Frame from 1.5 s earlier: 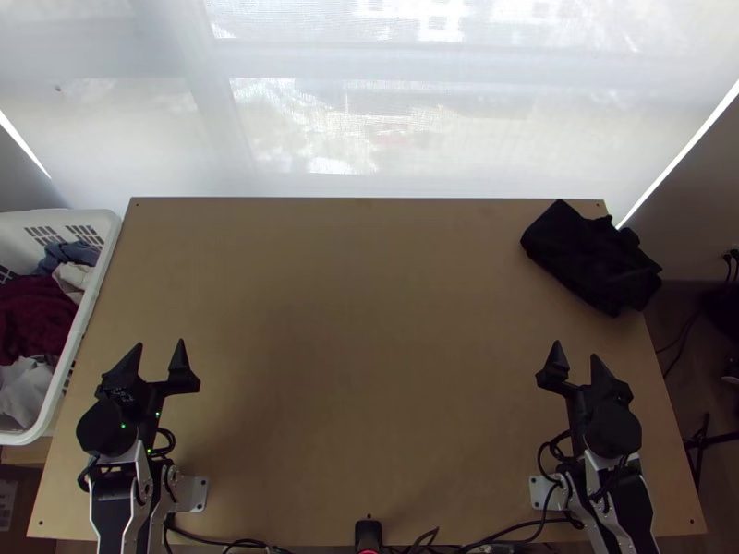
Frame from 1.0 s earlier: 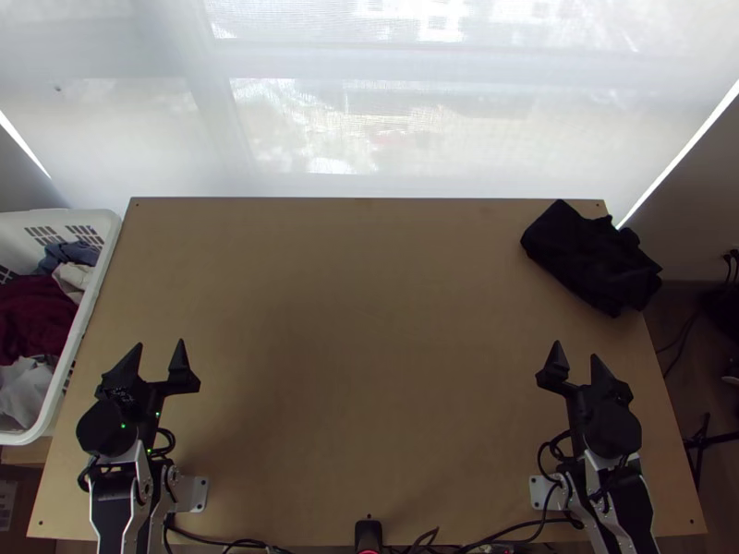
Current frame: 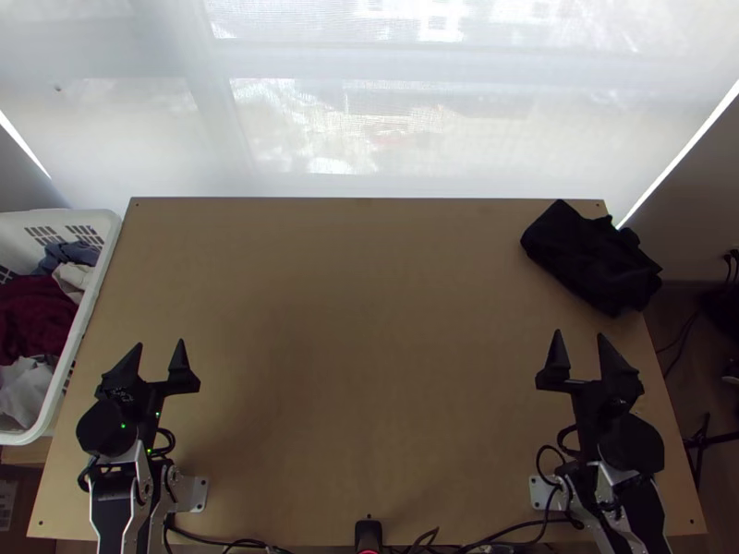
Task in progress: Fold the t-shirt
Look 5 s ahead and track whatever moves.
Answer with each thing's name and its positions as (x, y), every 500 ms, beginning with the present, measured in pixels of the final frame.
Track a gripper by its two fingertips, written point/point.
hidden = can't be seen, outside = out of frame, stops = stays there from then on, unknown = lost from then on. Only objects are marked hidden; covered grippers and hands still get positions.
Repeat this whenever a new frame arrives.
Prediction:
maroon t-shirt: (31, 317) (31, 317) (31, 317) (31, 317) (31, 317) (31, 317) (31, 317) (31, 317) (31, 317) (28, 308) (142, 319)
robot's left gripper: (148, 346)/(190, 344) (148, 346)/(190, 343) (149, 346)/(191, 344) (129, 336)/(177, 335) (41, 297)/(92, 279) outside/(25, 269) outside/(29, 291) (24, 330)/(55, 308) (46, 329)/(49, 326) (4, 269)/(4, 269) outside
robot's right gripper: (553, 329)/(598, 332) (549, 303)/(603, 293) (534, 316)/(586, 303) (554, 296)/(608, 290) (557, 302)/(611, 295) (557, 314)/(611, 306) (558, 324)/(612, 316) (563, 327)/(617, 320) (562, 326)/(616, 319) (553, 325)/(606, 317) (547, 329)/(598, 318)

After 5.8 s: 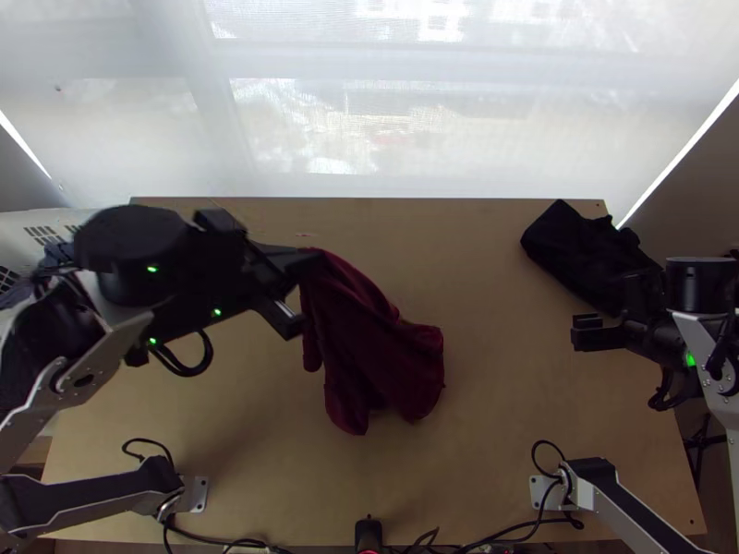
maroon t-shirt: (369, 344) (364, 364) (360, 381) (360, 381) (360, 381) (360, 381) (359, 379) (362, 363) (373, 321) (409, 230) (431, 218)
robot's left gripper: (319, 249)/(319, 249) (328, 376)/(328, 376) (267, 365)/(285, 383) (213, 342)/(250, 359) (190, 347)/(229, 357) (188, 350)/(228, 360) (188, 352)/(228, 362) (189, 350)/(229, 360) (190, 340)/(230, 351) (192, 333)/(233, 345) (235, 340)/(269, 362)
robot's right gripper: (568, 320)/(623, 313) (571, 322)/(626, 313) (534, 326)/(583, 307) (455, 341)/(491, 315) (379, 352)/(406, 322) (362, 357)/(386, 331) (369, 332)/(370, 331) (373, 269)/(373, 268) (390, 179)/(390, 178) (451, 40)/(452, 39) (505, 8)/(506, 7)

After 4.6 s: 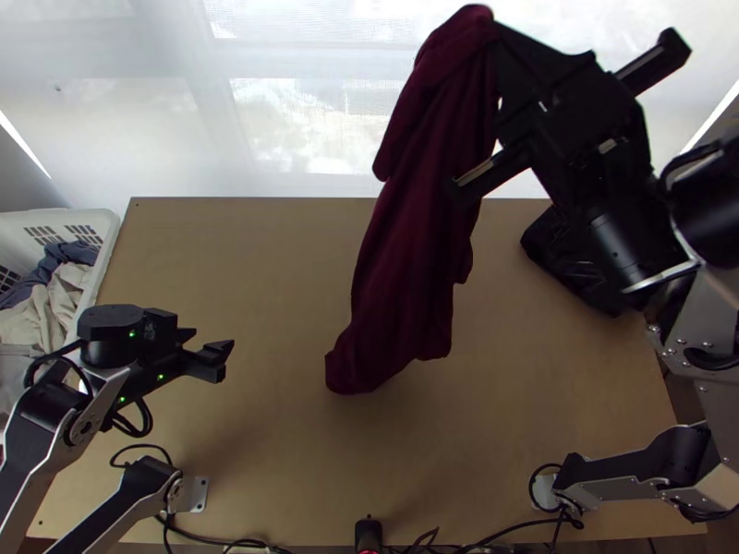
maroon t-shirt: (418, 210) (435, 219) (452, 229) (465, 235) (477, 237) (460, 234) (429, 229) (376, 262) (355, 337) (352, 346) (358, 315)
robot's left gripper: (196, 333)/(236, 346) (249, 341)/(282, 366) (316, 339)/(342, 367) (335, 356)/(358, 384) (344, 377)/(345, 378) (297, 290)/(297, 290) (163, 192)/(163, 192) (3, 178)/(3, 178) (60, 330)/(60, 330) (129, 291)/(129, 291) (185, 223)/(185, 223)
robot's right gripper: (473, 15)/(474, 14) (504, 12)/(505, 11) (517, 40)/(518, 40) (538, 52)/(539, 51) (556, 58)/(557, 57) (574, 58)/(575, 58) (597, 51)/(598, 51) (637, 83)/(638, 82) (566, 220)/(567, 219) (497, 237)/(498, 236) (493, 185)/(494, 184)

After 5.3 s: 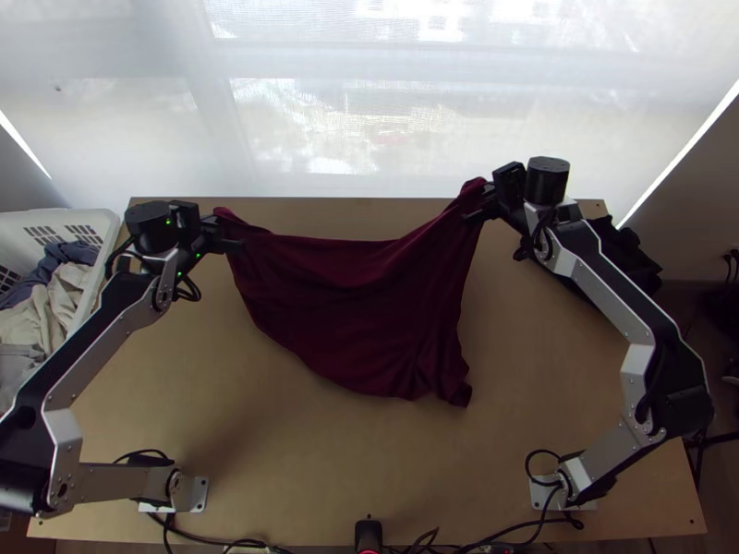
maroon t-shirt: (364, 300) (367, 305) (367, 305) (367, 305) (367, 304) (367, 304) (364, 295) (365, 291) (372, 289) stops
robot's left gripper: (223, 217)/(223, 217) (218, 229)/(254, 233) (197, 305)/(238, 312) (207, 342)/(246, 352) (222, 346)/(259, 359) (247, 347)/(281, 364) (266, 341)/(297, 359) (272, 329)/(304, 343) (290, 271)/(323, 281) (289, 253)/(322, 262) (267, 267)/(299, 279)
robot's right gripper: (481, 183)/(481, 183) (464, 202)/(502, 188) (458, 297)/(493, 269) (449, 400)/(470, 360) (441, 399)/(457, 369) (449, 356)/(449, 356) (468, 281)/(468, 280) (473, 254)/(473, 254) (479, 253)/(479, 253) (486, 263)/(486, 263) (489, 265)/(490, 265)

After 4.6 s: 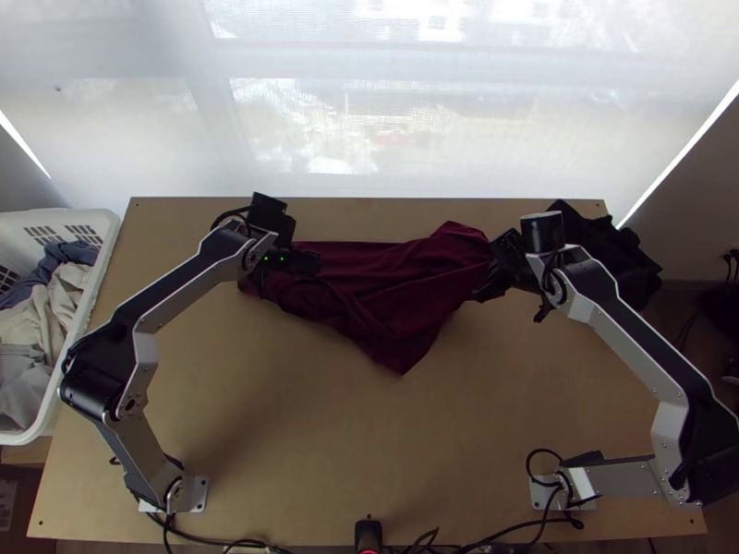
maroon t-shirt: (372, 289) (373, 289) (375, 289) (369, 277) (361, 262) (306, 211) (219, 224) (223, 234) (285, 250) (320, 274) (337, 295)
robot's left gripper: (284, 254)/(317, 264) (267, 268)/(295, 279) (277, 280)/(284, 284) (272, 270)/(272, 270) (233, 230)/(233, 230) (107, 118)/(107, 118) outside outside (236, 61)/(236, 61) (369, 135)/(369, 135) (352, 154)/(384, 163)
robot's right gripper: (488, 265)/(488, 264) (490, 264)/(490, 264) (497, 262)/(497, 262) (501, 254)/(501, 254) (527, 213)/(527, 213) (571, 119)/(571, 119) (505, 138)/(505, 138) (441, 216)/(441, 215) (476, 268)/(476, 267) (509, 339)/(509, 339) (513, 368)/(513, 368)

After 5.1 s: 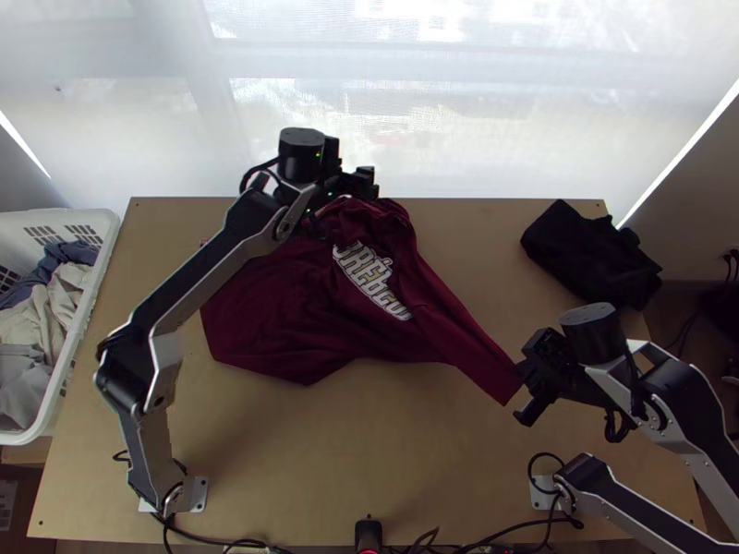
maroon t-shirt: (337, 295) (337, 294) (339, 292) (348, 289) (357, 285) (361, 283) stops
robot's left gripper: (344, 163)/(379, 173) (282, 320)/(311, 342) (257, 364)/(282, 390) (275, 358)/(278, 361) (269, 307)/(269, 307) (280, 264)/(282, 265) (284, 237)/(314, 254) (279, 283)/(306, 302) (292, 292)/(318, 312) (299, 280)/(325, 298) (301, 277)/(321, 292)
robot's right gripper: (513, 370)/(513, 370) (513, 358)/(513, 358) (513, 351)/(513, 351) (518, 353)/(519, 353) (522, 352)/(522, 352) (519, 346)/(519, 346) stops

